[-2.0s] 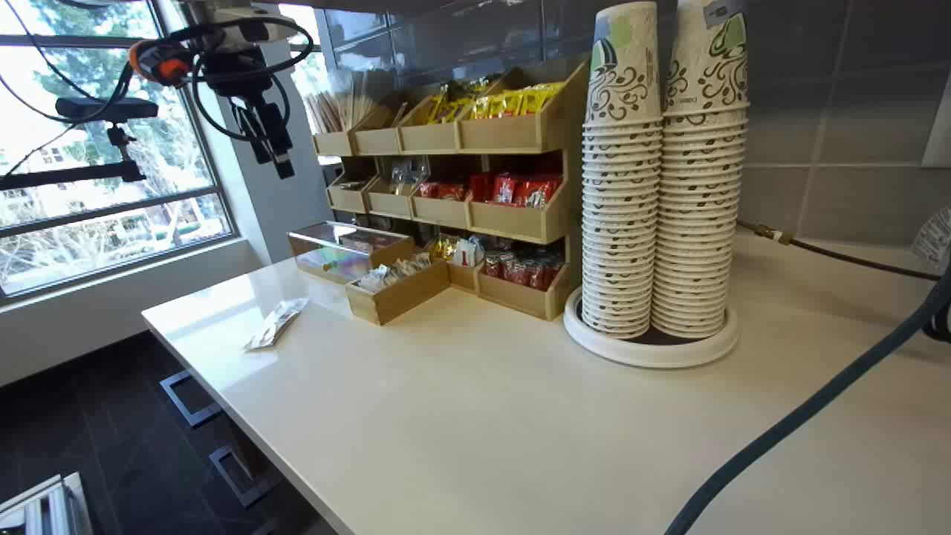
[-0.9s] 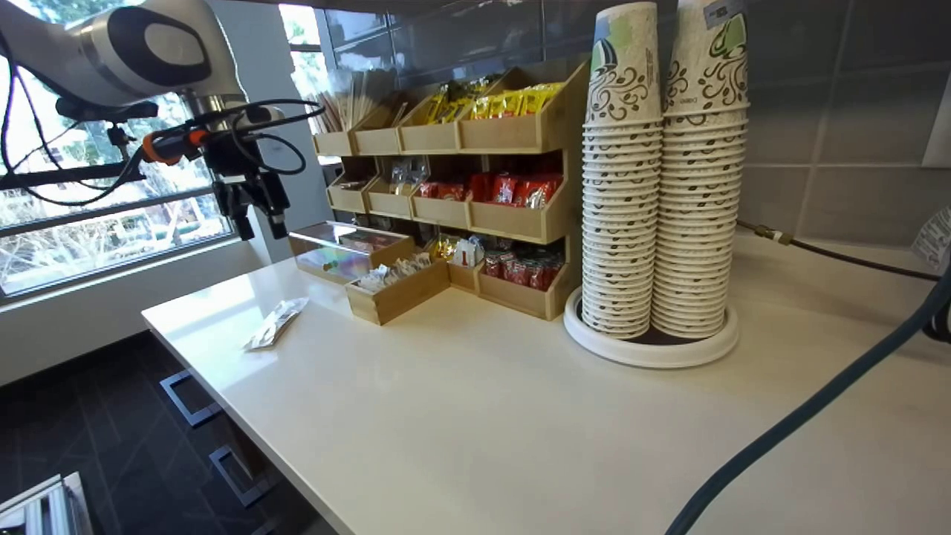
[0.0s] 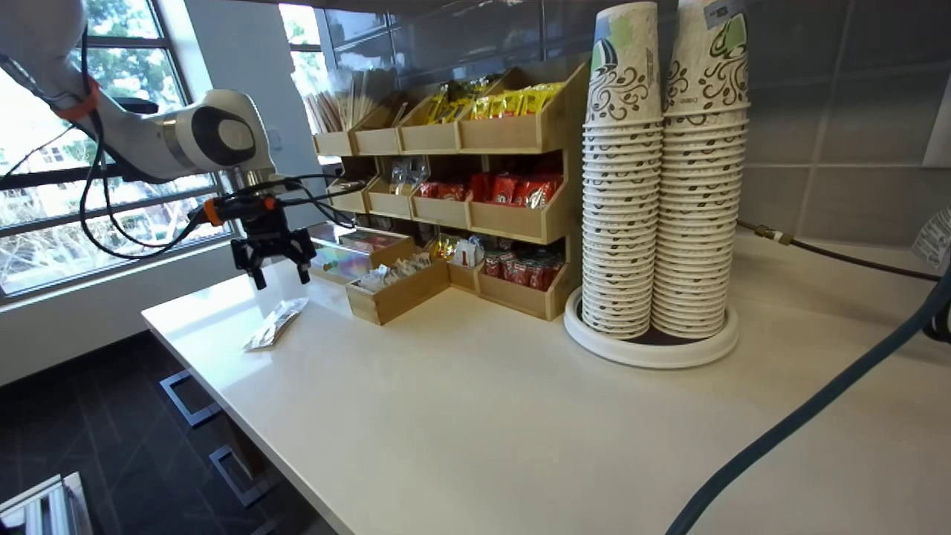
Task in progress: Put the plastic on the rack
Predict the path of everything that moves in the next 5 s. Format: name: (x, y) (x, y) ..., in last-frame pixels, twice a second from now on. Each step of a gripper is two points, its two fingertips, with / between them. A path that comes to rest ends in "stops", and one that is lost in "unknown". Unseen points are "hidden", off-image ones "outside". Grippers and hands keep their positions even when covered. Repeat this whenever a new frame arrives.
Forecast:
clear plastic packet: (276, 322) (276, 322) (276, 323) (277, 324) (280, 324) (277, 316) (279, 286) (269, 253) (251, 218) (257, 183) (265, 152)
gripper: (305, 283)/(265, 288) (319, 290)/(280, 295) (325, 296)/(285, 299) (323, 303)/(295, 305) (315, 302)/(310, 302) (308, 290)/(308, 290) (290, 251)/(289, 251) (254, 194)/(254, 194) (238, 171)/(237, 171) (246, 146)/(246, 146) (241, 95)/(240, 95)

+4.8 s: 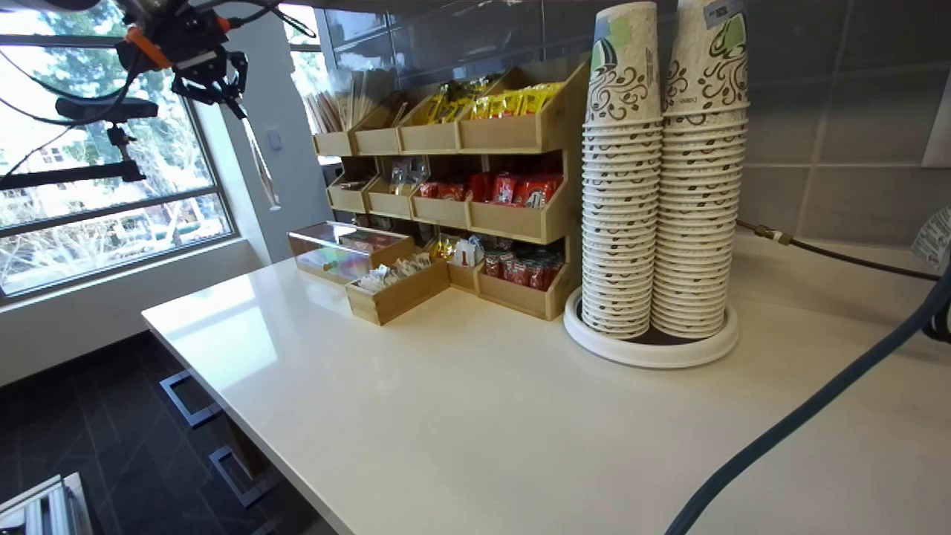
clear plastic packet: (260, 162) (273, 138) (285, 113) (301, 93) (311, 91) (321, 91) (328, 92) (331, 94) (334, 99) (336, 105) (339, 107)
gripper: (244, 114)/(244, 115) (241, 70)/(241, 70) (263, 52)/(263, 52) (289, 44)/(289, 44) (298, 39)/(297, 39) (309, 37)/(309, 38) (319, 41)/(319, 41) (322, 43)/(322, 43) (329, 50)/(329, 50) (336, 68)/(336, 68) (343, 60)/(343, 60)

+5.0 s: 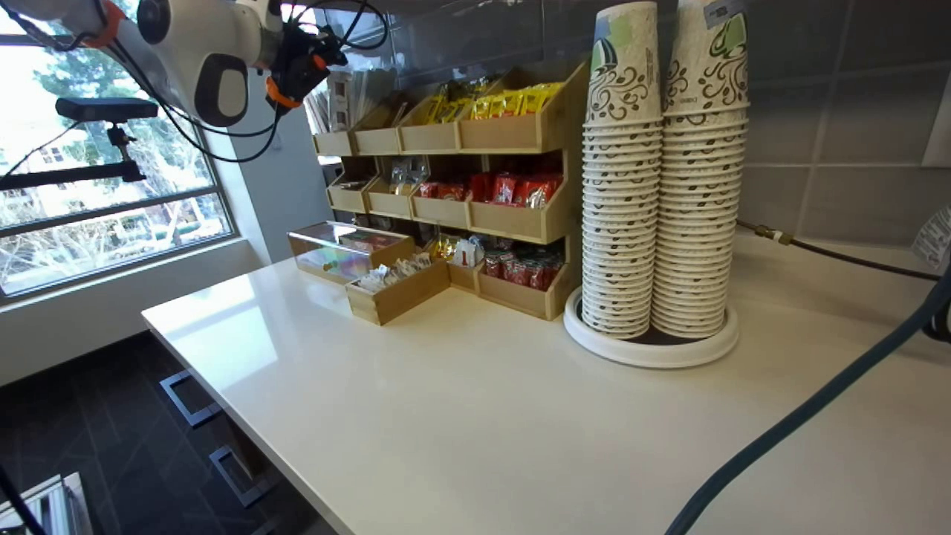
gripper: (343, 60)/(343, 60) (337, 53)/(337, 53) (341, 54)/(340, 54) (337, 49)/(337, 49) (335, 60)/(335, 60) (339, 58)/(336, 63) (344, 50)/(331, 71) (349, 51)/(329, 81) (336, 58)/(311, 88) (333, 66)/(302, 95) (318, 85)/(280, 112)

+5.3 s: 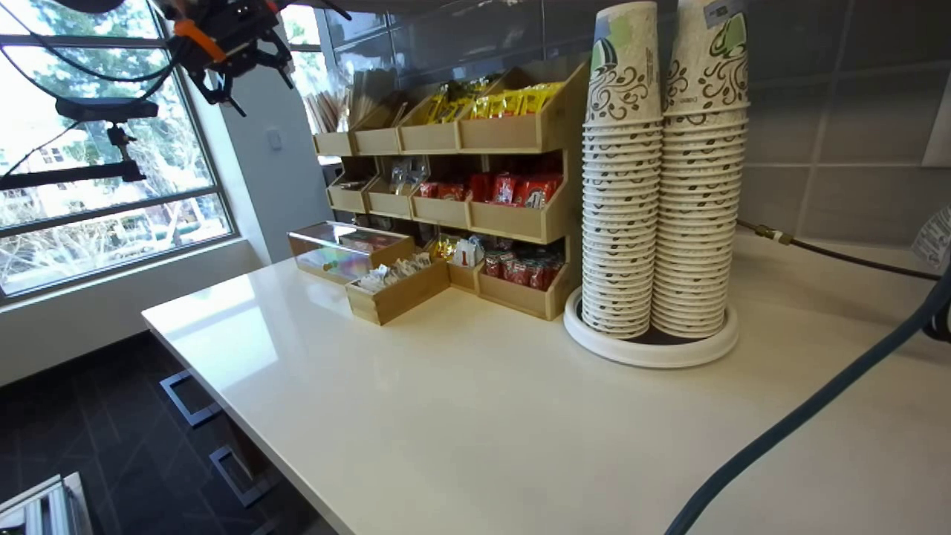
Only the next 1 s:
gripper: (290, 87)/(247, 113) (264, 83)/(214, 105) (258, 94)/(203, 107)

